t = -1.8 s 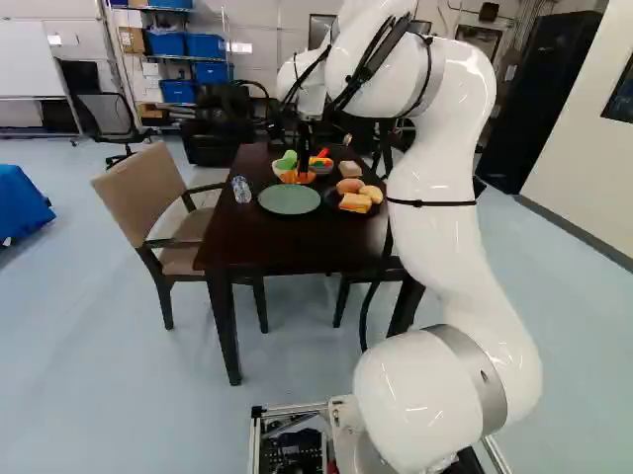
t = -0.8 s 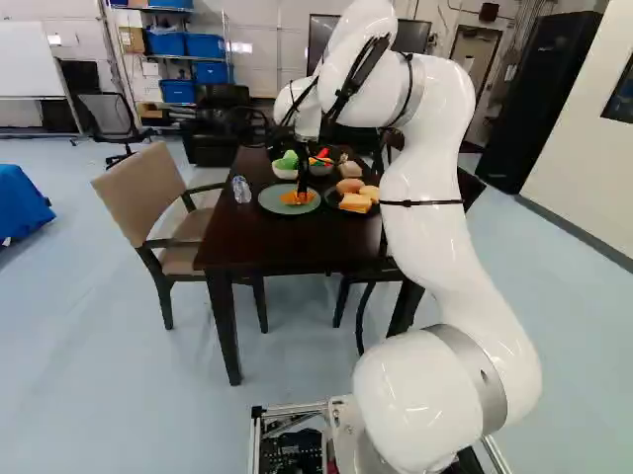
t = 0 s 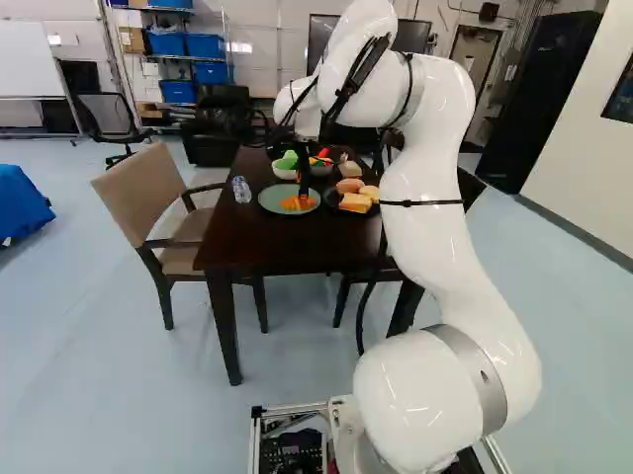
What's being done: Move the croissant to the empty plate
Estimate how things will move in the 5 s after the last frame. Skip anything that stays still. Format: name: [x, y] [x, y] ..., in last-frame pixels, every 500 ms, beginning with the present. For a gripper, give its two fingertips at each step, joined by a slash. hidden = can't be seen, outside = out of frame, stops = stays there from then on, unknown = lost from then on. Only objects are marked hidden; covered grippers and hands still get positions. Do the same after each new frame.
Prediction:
robot's right gripper: [302, 204]/[300, 185] [302, 203]/[300, 182] [303, 196]/[301, 175] [309, 195]/[307, 173] [320, 201]/[318, 178] [331, 208]/[330, 184] [340, 216]/[338, 191] [351, 226]/[349, 199] [355, 230]/[353, 201] stops

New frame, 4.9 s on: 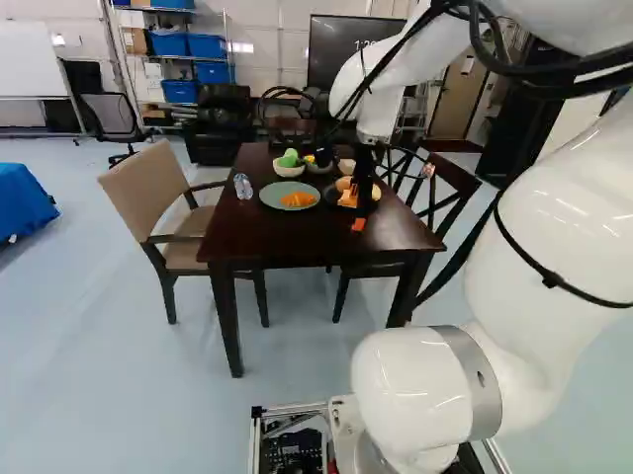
golden croissant: [298, 199] [297, 192] [296, 185] [295, 178] [294, 172] [293, 165] stops

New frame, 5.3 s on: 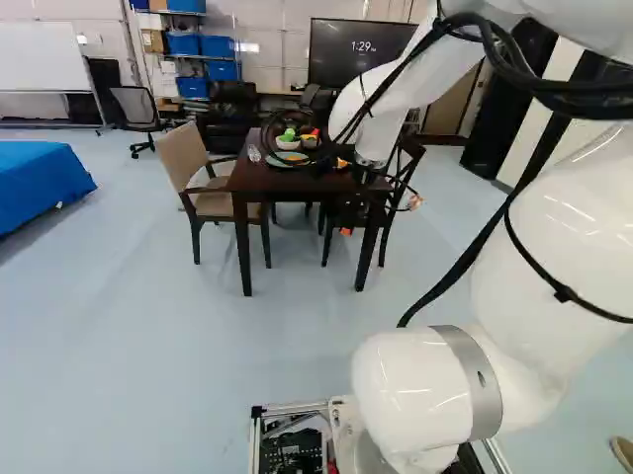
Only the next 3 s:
robot's right gripper: [344, 235]/[355, 204] [337, 235]/[357, 205] [331, 232]/[360, 207] [327, 228]/[363, 210] [326, 223]/[366, 213] [326, 220]/[368, 215] [327, 218]/[369, 217]

